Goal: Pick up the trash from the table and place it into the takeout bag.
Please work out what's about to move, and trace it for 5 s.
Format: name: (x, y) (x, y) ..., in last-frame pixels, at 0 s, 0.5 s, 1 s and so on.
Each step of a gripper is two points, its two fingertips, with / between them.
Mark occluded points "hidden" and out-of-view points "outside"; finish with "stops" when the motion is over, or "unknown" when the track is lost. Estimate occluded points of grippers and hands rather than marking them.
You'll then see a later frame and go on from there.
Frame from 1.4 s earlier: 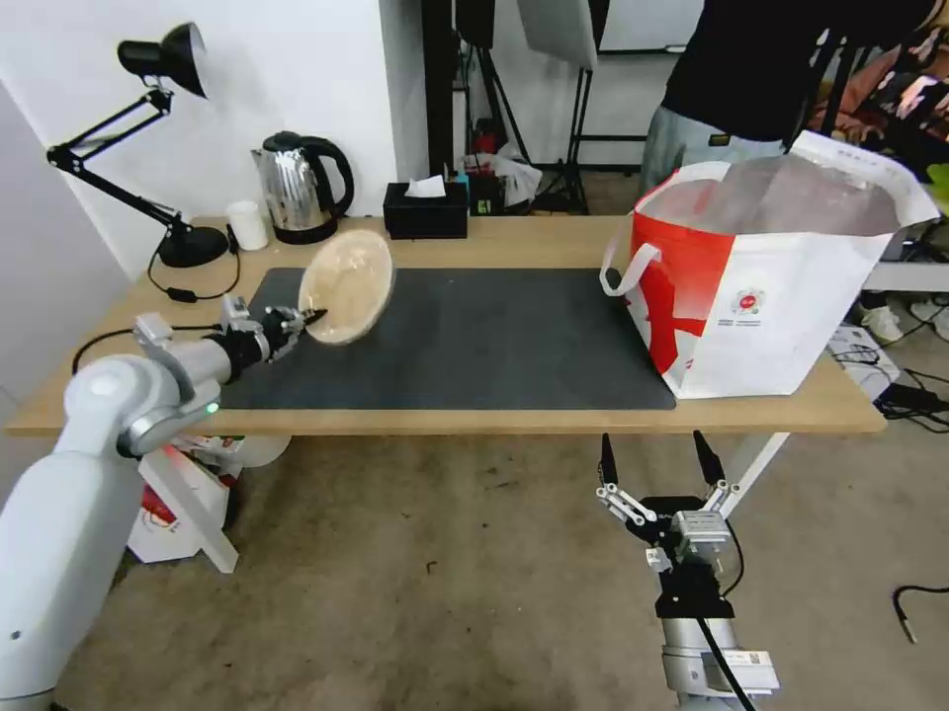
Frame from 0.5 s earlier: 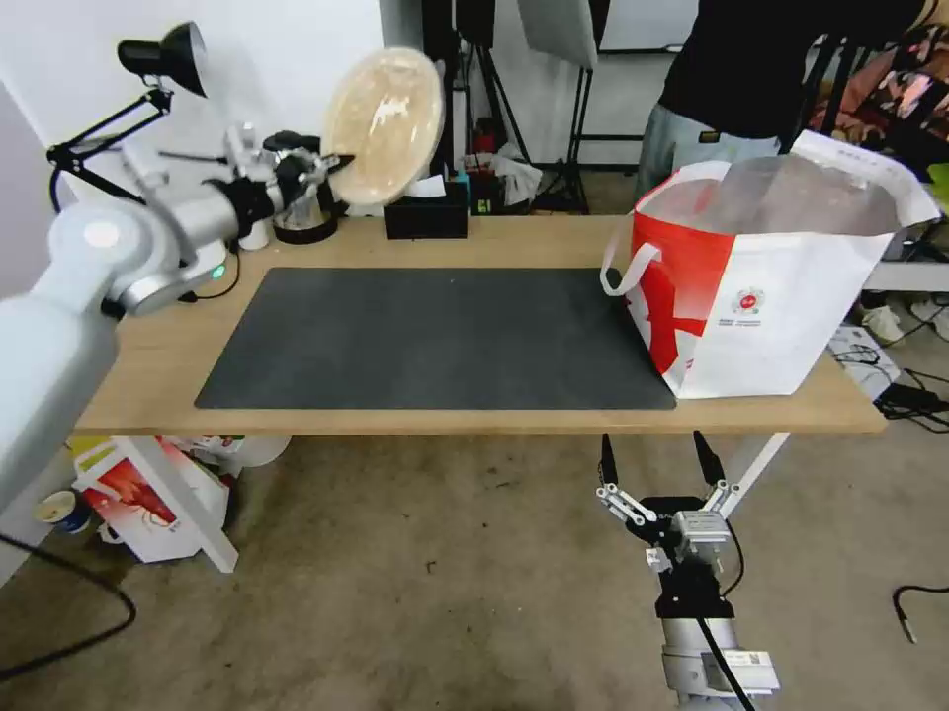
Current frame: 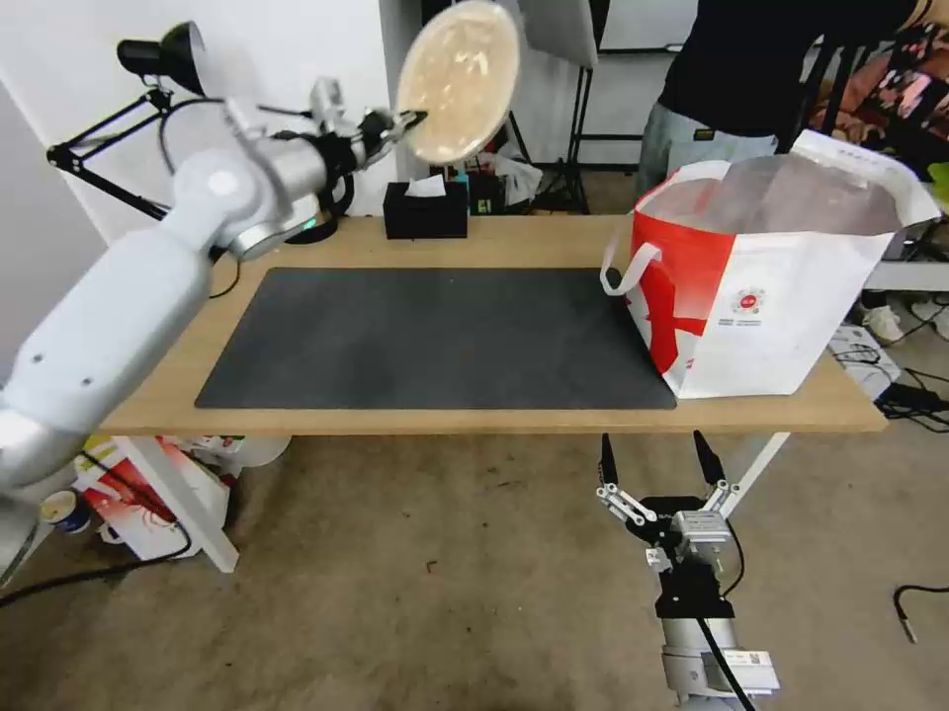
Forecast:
round plastic food container: (461, 81) (542, 83) (622, 85) (693, 90) (720, 112) (716, 138) (717, 164) (718, 178) (725, 185) (727, 211) (724, 254)
robot's left gripper: (428, 116)/(428, 116) (516, 68)/(517, 68) (593, 97)/(594, 97) (640, 110)/(641, 110) (662, 132)/(662, 132) (661, 152)/(662, 152) (665, 173)/(665, 173) (663, 182)/(664, 182) (670, 188)/(671, 188) (664, 184)/(683, 186) (638, 182)/(687, 187)

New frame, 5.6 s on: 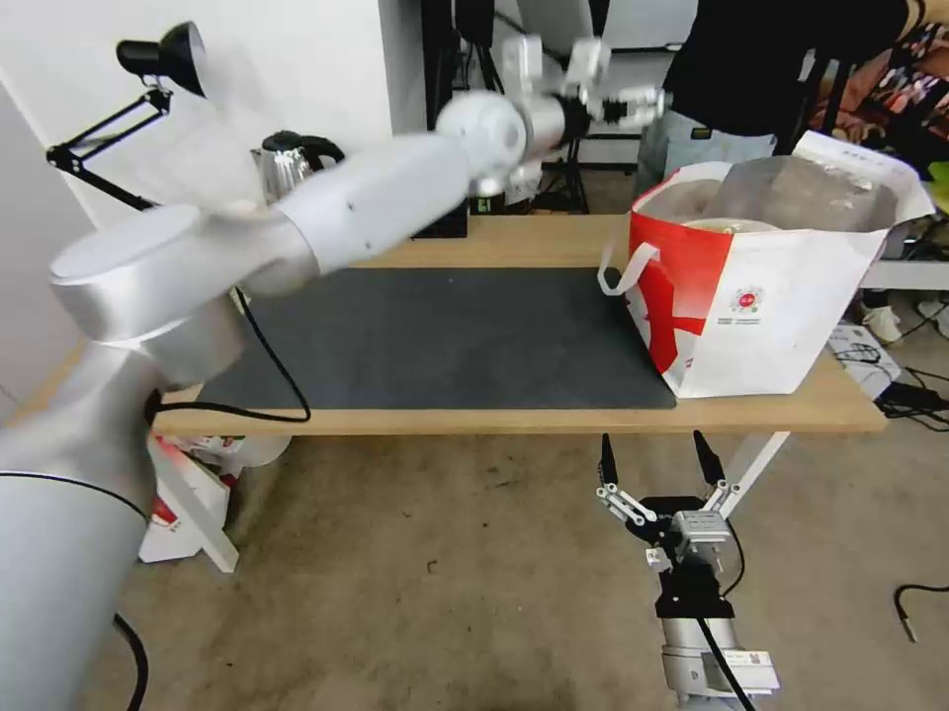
robot's left gripper: (616, 99)/(680, 91) outside outside (231, 27)/(307, 61) (163, 236)/(254, 257) (143, 338)/(238, 334) (224, 390)/(305, 380) (282, 413)/(357, 405) (305, 425)/(379, 421) (310, 431)/(383, 428) (315, 437)/(387, 436)

